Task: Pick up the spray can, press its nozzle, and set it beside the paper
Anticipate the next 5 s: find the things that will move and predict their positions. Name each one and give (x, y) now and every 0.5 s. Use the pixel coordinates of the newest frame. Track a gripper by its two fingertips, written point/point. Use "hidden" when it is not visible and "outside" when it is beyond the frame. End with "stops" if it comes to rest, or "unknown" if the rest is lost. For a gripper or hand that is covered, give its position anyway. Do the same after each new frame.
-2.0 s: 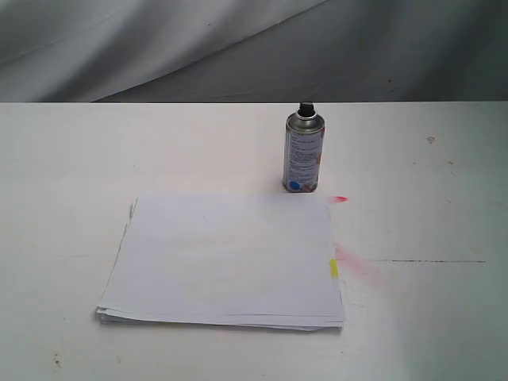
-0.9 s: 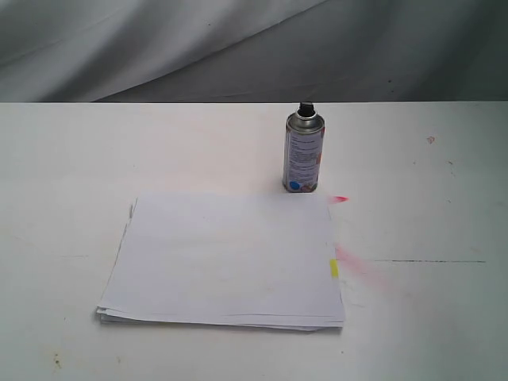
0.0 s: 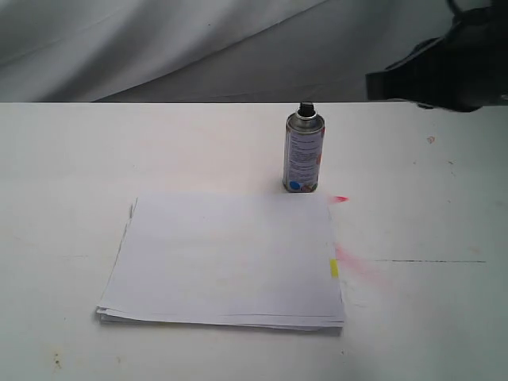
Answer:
spray can: (303, 149) (303, 149) (303, 149) (303, 149) (303, 149) (303, 149) (303, 149) (308, 139) (326, 109) hidden hidden
robot's right gripper: (393, 81)/(393, 81) (345, 140)/(345, 140) (331, 158)/(331, 158) (320, 165)/(341, 160) (305, 168)/(354, 155) (280, 152)/(324, 141) (277, 156)/(317, 146) (282, 155)/(316, 146) (298, 125)/(336, 109) (337, 156)/(372, 125) (314, 168)/(331, 118)

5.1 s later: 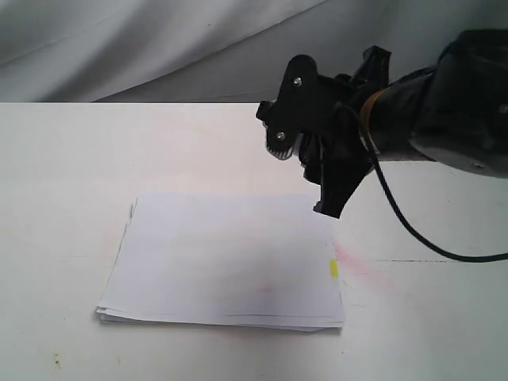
robot's left gripper: outside outside outside outside outside outside (81, 30)/(81, 30) (126, 106)/(126, 106) (196, 145)/(196, 145) (211, 161)/(211, 161) (208, 156)/(208, 156)
robot's right gripper: (309, 162)/(325, 111) (286, 195)/(297, 147) stops

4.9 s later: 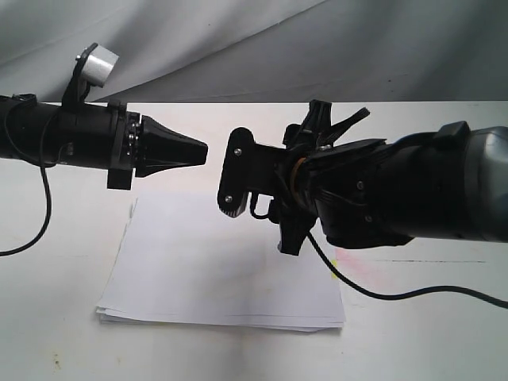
robot's left gripper: (208, 153)/(208, 153) (206, 156)/(206, 156) (208, 157)/(208, 157) (208, 150)/(208, 150) (232, 165)/(232, 165) (253, 161)/(253, 161) (251, 156)/(251, 156) (250, 156)/(250, 156) (250, 156)/(250, 156) (197, 133)/(197, 133) (137, 144)/(137, 144)
robot's right gripper: (284, 194)/(295, 147) (284, 194)/(295, 147) (284, 194)/(295, 147) (284, 194)/(295, 147) (287, 194)/(298, 147) (296, 197)/(308, 150) (296, 197)/(308, 151) (296, 198)/(308, 151) (296, 198)/(308, 151) (278, 199)/(289, 152) (277, 199)/(288, 151)

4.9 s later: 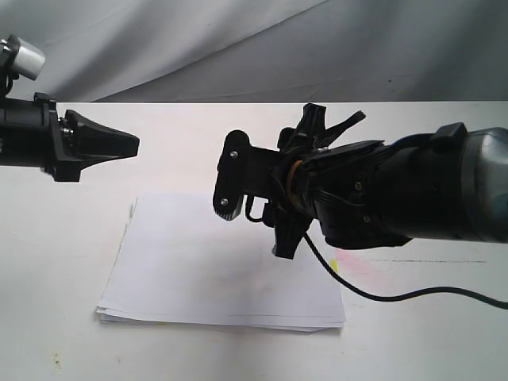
spray can: hidden hidden (341, 79) (345, 132) (356, 142) (361, 137) (354, 153) (358, 165) (360, 172) stops
robot's left gripper: (138, 145)/(138, 145) (140, 149)/(140, 149) (143, 160)/(143, 160) (144, 160)/(144, 160) (144, 160)/(144, 160) (144, 160)/(144, 160) (144, 160)/(144, 160) (145, 160)/(145, 160) (145, 160)/(145, 160) (145, 160)/(145, 160) (144, 140)/(144, 140)
robot's right gripper: (277, 199)/(288, 151) (274, 191)/(293, 144) (313, 88)/(363, 65) (337, 141)/(383, 124) (343, 119)/(387, 108) (335, 143)/(373, 131) (330, 158)/(366, 147) (339, 175)/(376, 165) (339, 175)/(376, 164) (336, 172)/(379, 160) (350, 108)/(407, 92)

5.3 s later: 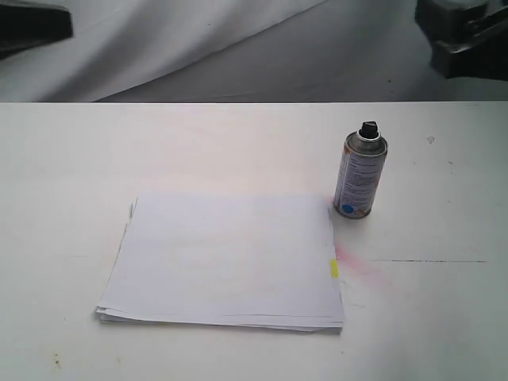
robot's left gripper: (69, 18)/(69, 18) outside (16, 212)/(16, 212) (52, 234)/(52, 234) (13, 207)/(13, 207) (44, 253)/(44, 253) (45, 256)/(45, 256) (45, 256)/(45, 256) (44, 255)/(44, 255) (14, 263)/(14, 263) outside
robot's right gripper: (429, 6)/outside outside outside outside outside outside outside stops

